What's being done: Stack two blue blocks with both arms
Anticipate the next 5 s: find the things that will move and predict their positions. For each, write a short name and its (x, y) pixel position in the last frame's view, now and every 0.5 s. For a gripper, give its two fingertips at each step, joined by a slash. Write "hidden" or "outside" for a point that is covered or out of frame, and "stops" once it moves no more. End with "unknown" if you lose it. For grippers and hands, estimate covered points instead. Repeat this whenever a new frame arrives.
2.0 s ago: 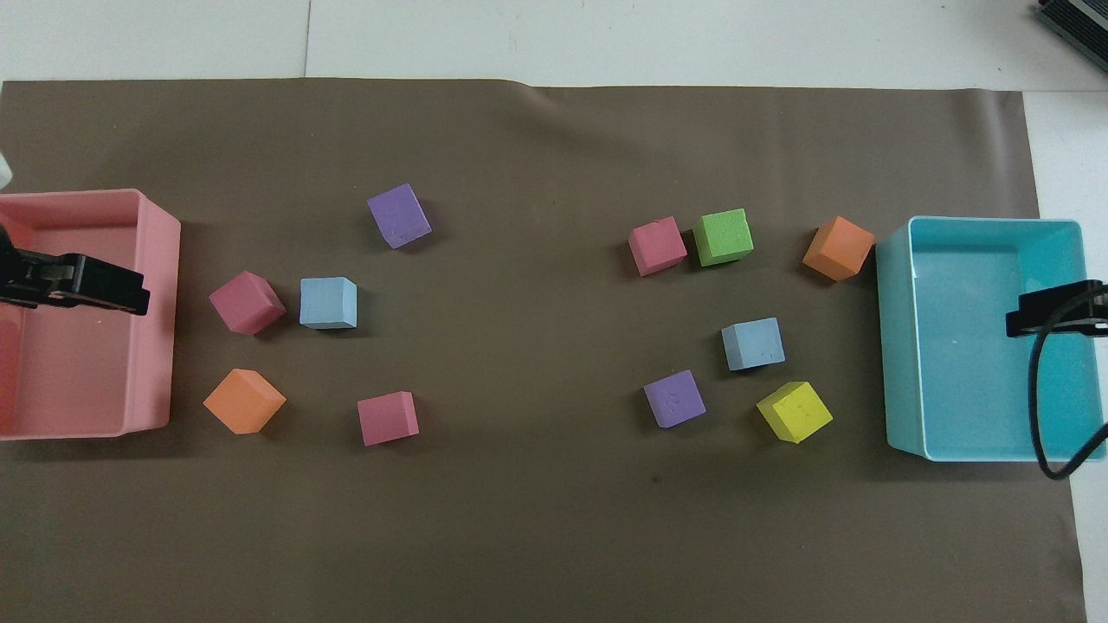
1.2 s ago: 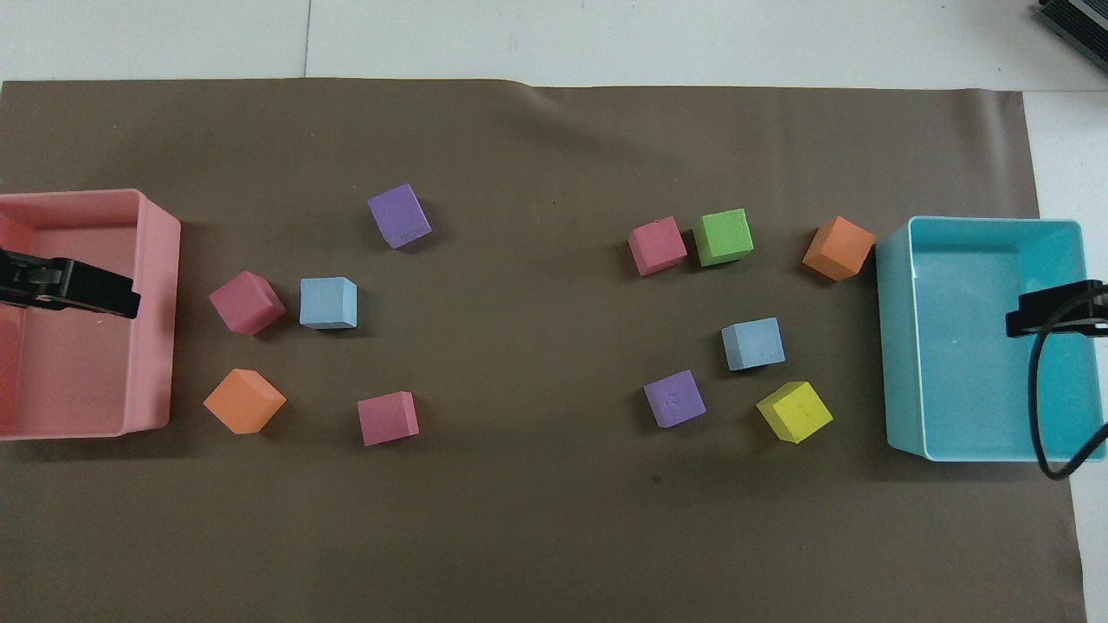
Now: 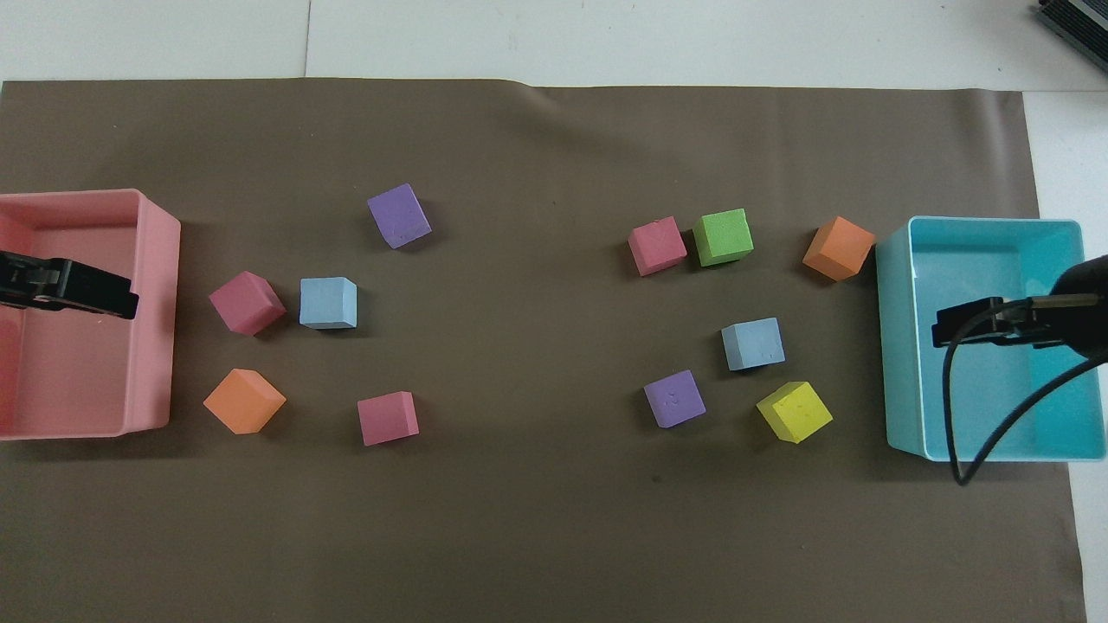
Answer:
light blue block: (753, 343) (753, 343) (753, 343) (753, 343) (753, 343) (756, 332) (675, 299) hidden hidden hidden hidden
robot's right gripper: (1032, 335)/(938, 334) (882, 323)/(808, 331) (809, 325)/(747, 335) (792, 345)/(734, 353) (776, 355)/(734, 361) (776, 332)/(740, 337) (716, 304)/(676, 308) (592, 317)/(554, 317) (579, 321)/(542, 321) (582, 331)/(545, 332) (580, 332)/(543, 333)

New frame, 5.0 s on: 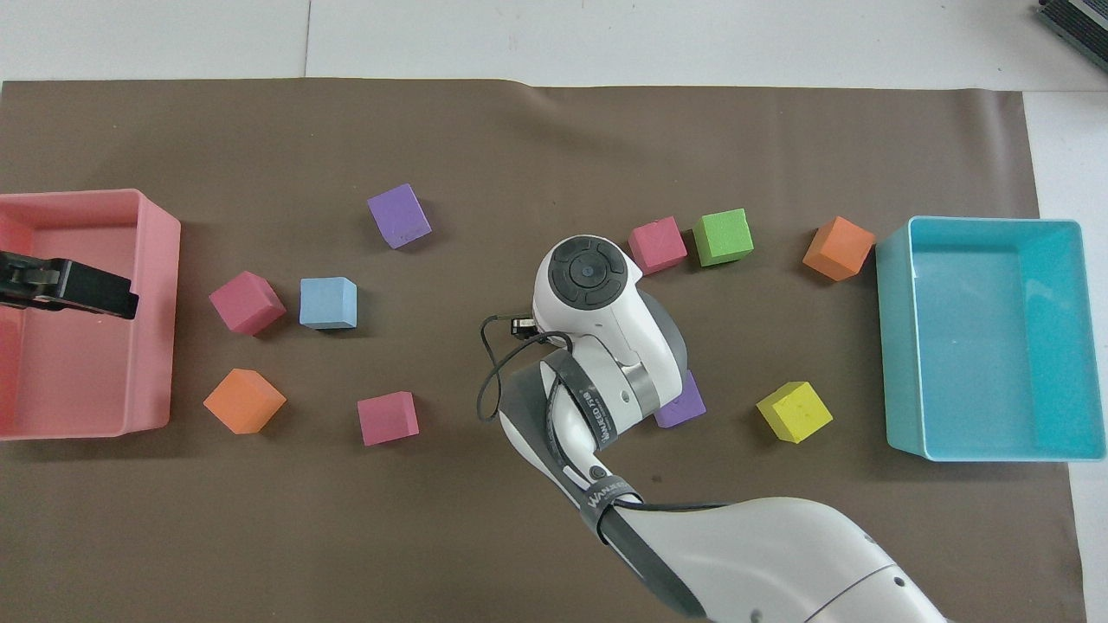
robot's left gripper: (126, 306)/(23, 297) (126, 306)/(23, 297) (126, 306)/(23, 297) (126, 306)/(23, 297) (126, 306)/(23, 297) (127, 306)/(24, 297) (129, 314)/(25, 305) (145, 276)/(46, 268) (216, 271)/(133, 263) (318, 265)/(249, 261) (343, 280)/(279, 278)
robot's right gripper: (580, 332)/(543, 333) (594, 316)/(531, 318) (645, 290)/(575, 293) (670, 288)/(604, 286) (681, 276)/(628, 261) (665, 286)/(636, 278) (616, 297)/(615, 297) (612, 303)/(612, 303) (600, 299)/(599, 299) stops

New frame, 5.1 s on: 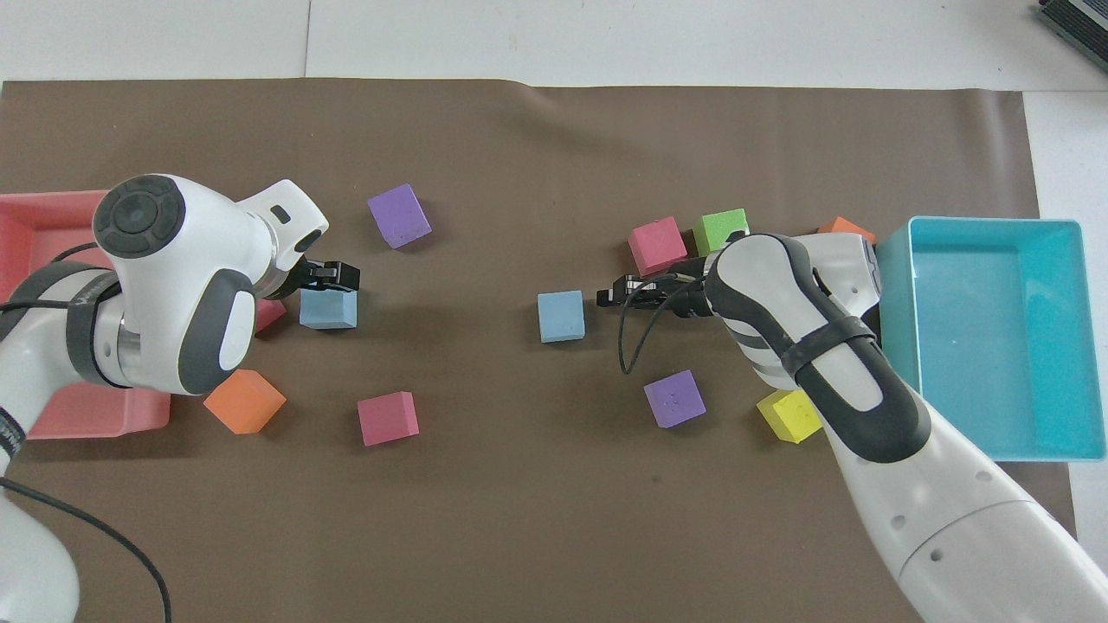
light blue block: (327, 303) (327, 303) (327, 303) (328, 303) (329, 303) (355, 298) (438, 280) hidden hidden hidden hidden
robot's left gripper: (344, 283)/(280, 281) (353, 308)/(291, 306) (353, 314)/(292, 312) (353, 308)/(296, 306) (345, 307)/(309, 307) (359, 281)/(320, 281) (493, 288)/(452, 289) (566, 297)/(525, 300) (577, 304)/(537, 308) (580, 312)/(541, 317) (583, 317)/(544, 321)

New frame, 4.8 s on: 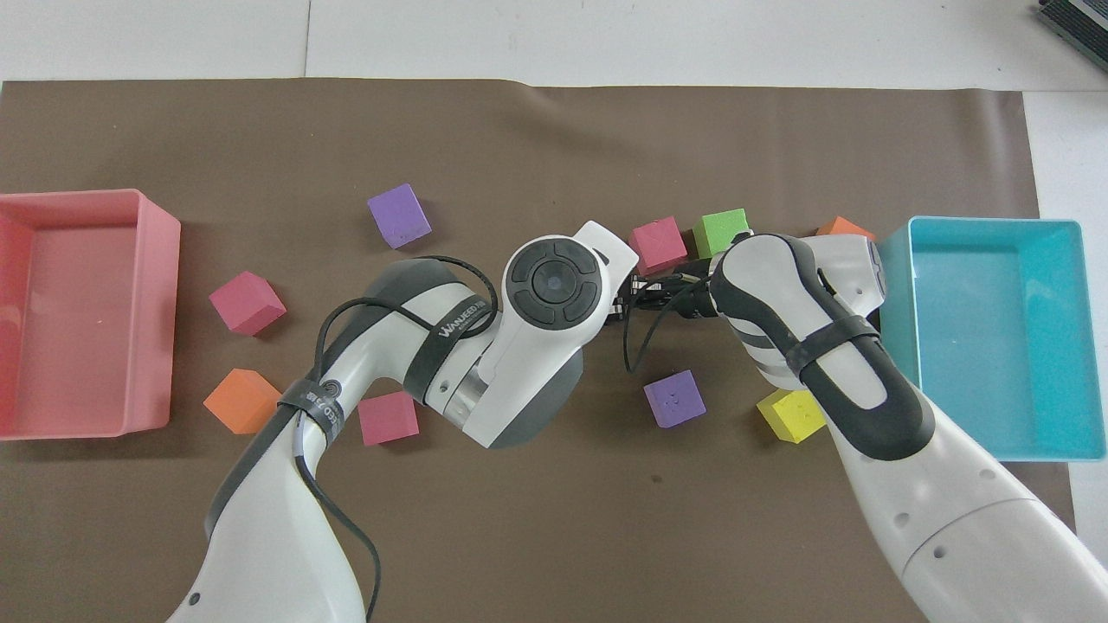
robot's left gripper: (582, 316)/(544, 321) (583, 318)/(545, 323) (583, 320)/(545, 324) (583, 320)/(545, 324) (585, 320)/(543, 324) (599, 321)/(534, 327) (604, 311)/(536, 319) (584, 319)/(511, 327) (484, 328)/(405, 332) (350, 302)/(265, 297) (162, 283)/(63, 270)
robot's right gripper: (605, 300)/(605, 299) (605, 300)/(605, 299) (605, 300)/(605, 299) (605, 300)/(605, 299) (605, 300)/(605, 299) (607, 298)/(607, 298) (607, 299)/(607, 298) (607, 299)/(607, 298) (607, 299)/(607, 298) (620, 286)/(619, 286) (633, 262)/(633, 262)

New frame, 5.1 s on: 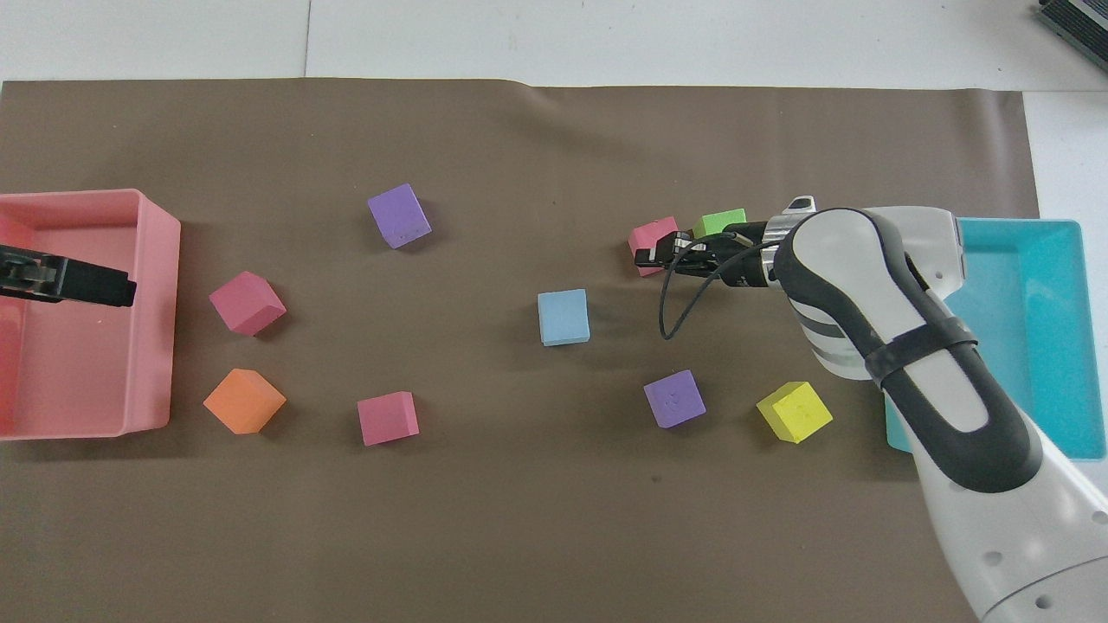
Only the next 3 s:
robot's left gripper: (136, 289)/(34, 276) (109, 303)/(4, 290) (113, 312)/(8, 299) stops
robot's right gripper: (637, 259)/(637, 259) (709, 264)/(709, 263) (843, 273)/(802, 276) (954, 255)/(876, 264) (1056, 302)/(963, 304) (1092, 314)/(994, 316) outside/(1037, 319)

